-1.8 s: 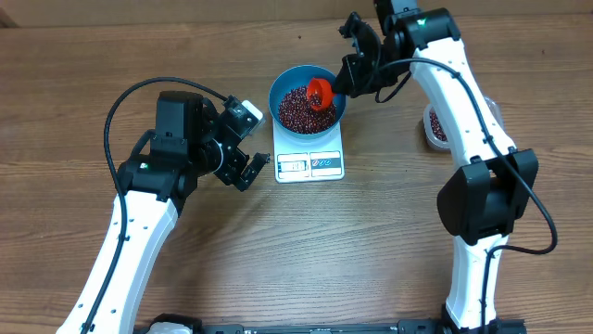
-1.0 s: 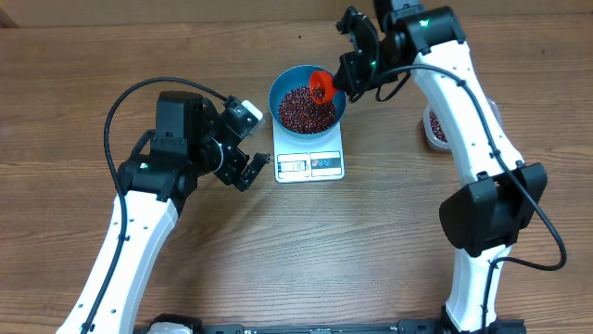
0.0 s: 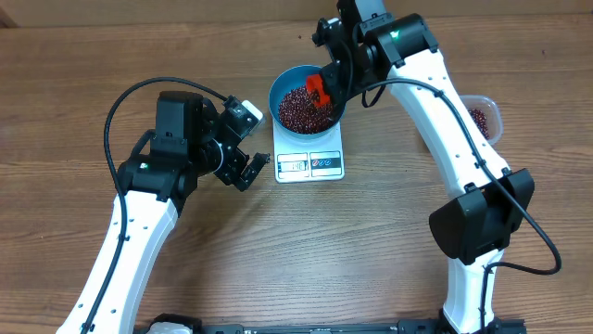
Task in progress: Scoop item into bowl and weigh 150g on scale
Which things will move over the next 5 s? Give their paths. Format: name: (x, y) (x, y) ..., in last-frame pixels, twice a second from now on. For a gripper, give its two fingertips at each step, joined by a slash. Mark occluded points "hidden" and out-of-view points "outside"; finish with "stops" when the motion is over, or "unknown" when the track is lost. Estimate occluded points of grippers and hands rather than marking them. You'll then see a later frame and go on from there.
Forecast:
red measuring scoop with blue handle: (322, 89) (326, 85) (329, 81) (332, 78) (331, 77) (333, 75) (335, 75) (335, 77) (334, 80) stops
robot's right gripper: (331, 89)/(331, 89) (332, 89)/(332, 89) (346, 79)/(346, 79) (346, 77)/(346, 77) (343, 75)/(344, 75) (343, 78)/(343, 78) (352, 72)/(352, 72) (342, 79)/(342, 79) stops

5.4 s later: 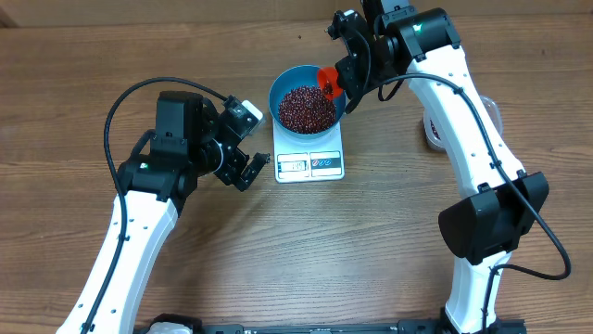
red measuring scoop with blue handle: (334, 82) (333, 80) (332, 79) (336, 75) (343, 68) (342, 62) (368, 60) (466, 69) (490, 104) (481, 113) (473, 113)
robot's right gripper: (344, 82)/(344, 82) (343, 79)/(343, 79) (342, 80)/(342, 80) (341, 78)/(341, 78) (361, 67)/(361, 67) (364, 62)/(364, 62) (387, 56)/(387, 56) (497, 79)/(497, 79) (500, 103)/(500, 103) (479, 104)/(479, 104) (462, 107)/(462, 107)

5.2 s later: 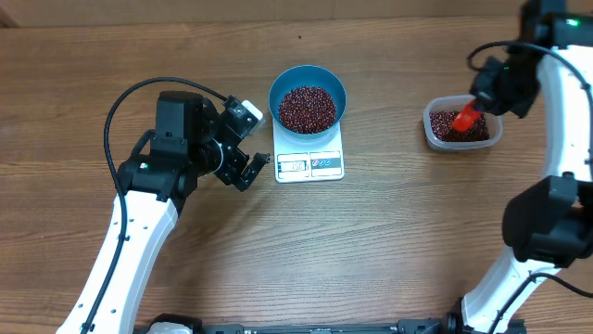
red measuring scoop with blue handle: (470, 113) (467, 119) (464, 125) (468, 131) stops
robot's right gripper: (476, 108)/(476, 108) (471, 111)/(471, 111) (466, 110)/(469, 113) (460, 113)/(478, 131) (463, 120)/(493, 145) (479, 137)/(518, 167) (518, 92)/(561, 129) (536, 96)/(578, 141) (540, 87)/(581, 132) (546, 106)/(590, 153) (559, 96)/outside

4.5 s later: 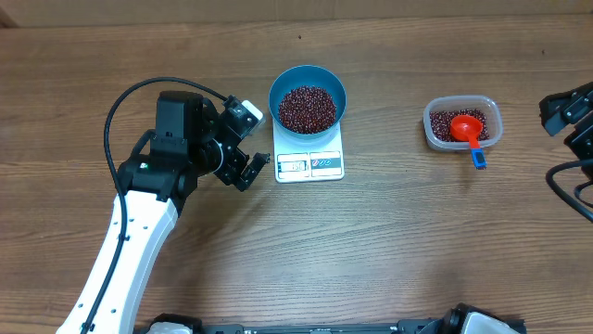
robot's left gripper: (231, 126)/(266, 158) (231, 126)/(266, 158) (231, 126)/(266, 158) (231, 126)/(266, 158) (231, 126)/(266, 158) (231, 126)/(266, 158) (231, 126)/(266, 158) (230, 129)/(266, 161) (189, 116)/(240, 135) (166, 158)/(221, 167) (147, 182)/(202, 183)
robot's right gripper: (546, 106)/(590, 153) (559, 96)/outside (476, 165)/(539, 167) (453, 175)/(512, 173) (443, 178)/(499, 174) (432, 186)/(484, 183) stops

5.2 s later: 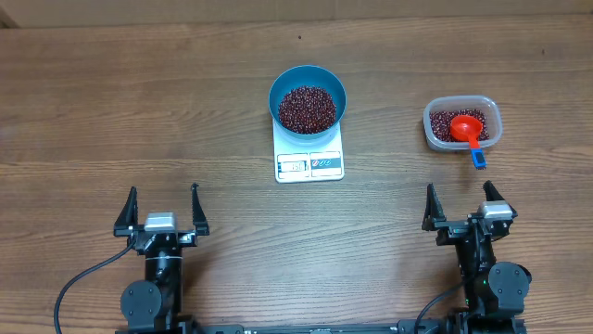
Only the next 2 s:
robot's left gripper: (138, 188)/(194, 186) (147, 196)/(199, 195) stops

